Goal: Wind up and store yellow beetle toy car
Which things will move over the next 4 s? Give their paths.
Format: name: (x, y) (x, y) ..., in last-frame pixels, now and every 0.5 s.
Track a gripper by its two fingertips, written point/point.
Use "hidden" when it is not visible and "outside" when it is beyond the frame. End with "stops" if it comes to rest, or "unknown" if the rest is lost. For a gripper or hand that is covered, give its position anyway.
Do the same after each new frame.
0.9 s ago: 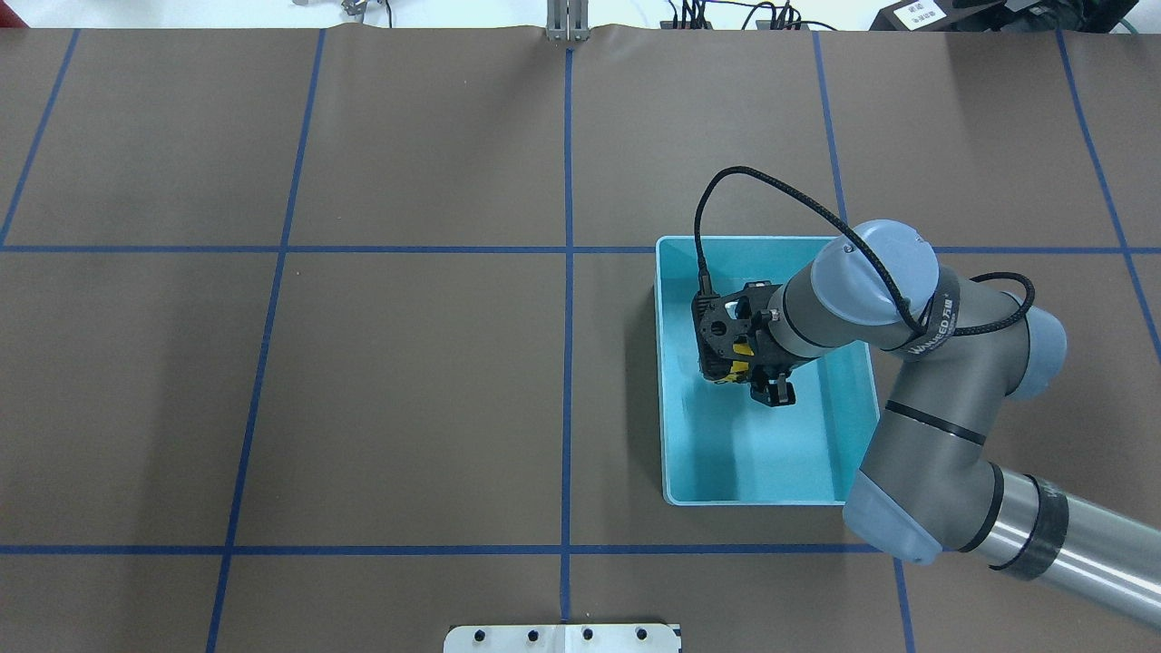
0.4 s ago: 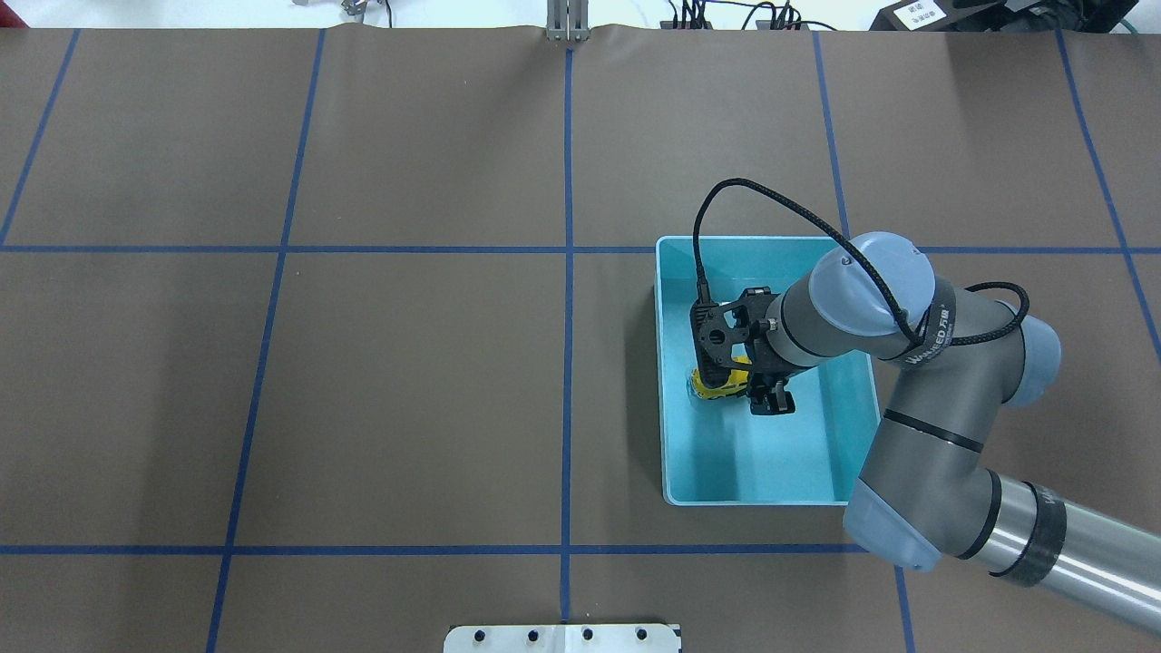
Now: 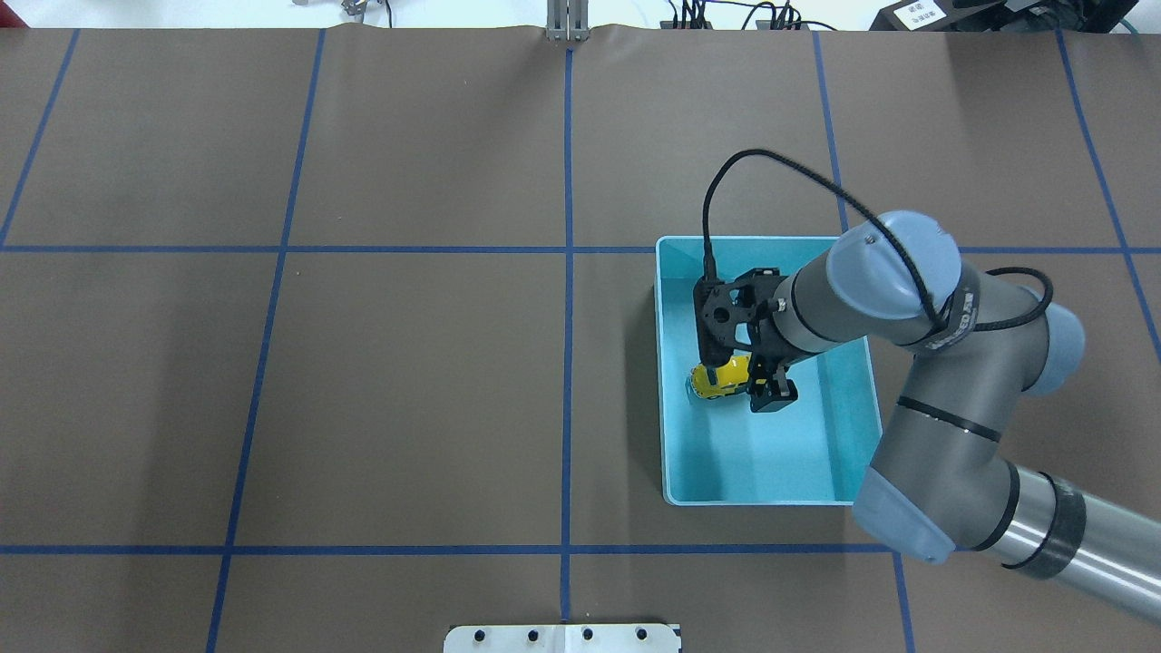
robot's right gripper: (742, 391)/(733, 320) (834, 244)/(868, 181) (1117, 141)/outside outside outside stops

